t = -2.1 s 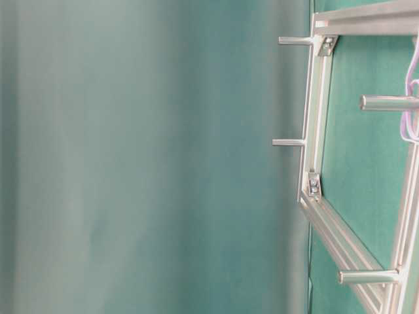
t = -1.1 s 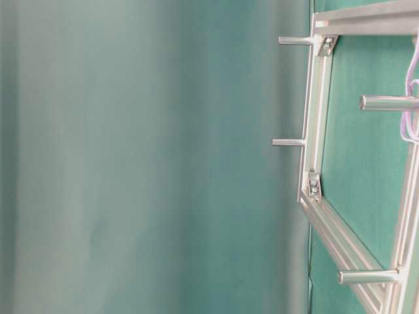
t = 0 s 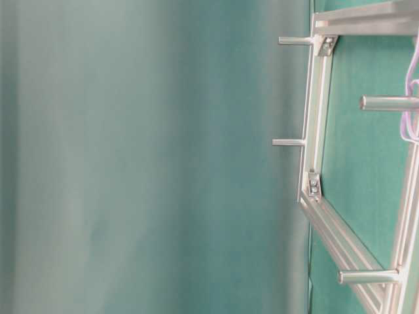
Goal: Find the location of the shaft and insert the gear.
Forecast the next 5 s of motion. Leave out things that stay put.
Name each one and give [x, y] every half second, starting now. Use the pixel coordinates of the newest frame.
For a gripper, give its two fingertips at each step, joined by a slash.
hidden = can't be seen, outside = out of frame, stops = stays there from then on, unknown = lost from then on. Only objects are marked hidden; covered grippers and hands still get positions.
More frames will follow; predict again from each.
large blue plastic gear: hidden hidden [337, 50] [343, 65] [354, 76] [361, 86] [364, 97] [365, 108] [348, 116] [349, 114] [361, 108]
black robot gripper: outside outside [332, 45]/[318, 52] [339, 63]/[324, 68] [351, 74]/[335, 78] [359, 85]/[341, 89] [362, 96]/[342, 100] [365, 107]/[342, 112] [347, 118]/[331, 119] [348, 116]/[331, 117] [360, 108]/[337, 112]

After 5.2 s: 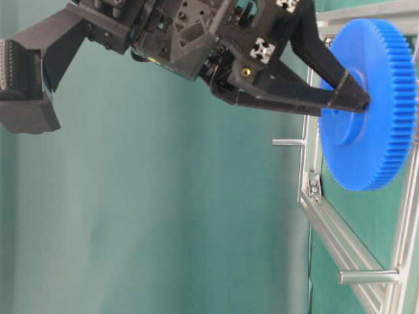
large blue plastic gear: [367, 105] [366, 103] [365, 101] [363, 99] [364, 100] [364, 101] [363, 101] [372, 99] [386, 99] [401, 99] [410, 99]
black robot gripper: [367, 105]/[340, 110] [365, 102]/[339, 108] [363, 99]/[338, 105] [361, 96]/[337, 103] [361, 98]/[337, 104] [361, 101]/[338, 106] [361, 101]/[338, 105] [368, 102]/[352, 102] [385, 103]/[369, 101] [404, 103]/[386, 101] [412, 103]/[393, 101]

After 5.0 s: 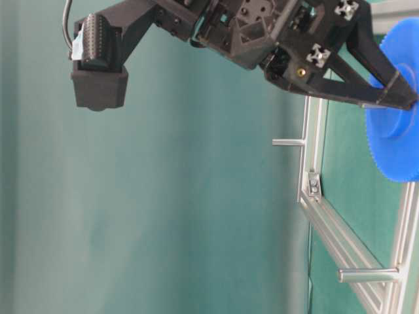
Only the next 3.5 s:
black robot gripper: [414, 103]/[395, 101] [353, 99]/[339, 97] [316, 80]/[304, 80] [313, 38]/[297, 47] [310, 5]/[291, 20] outside outside outside

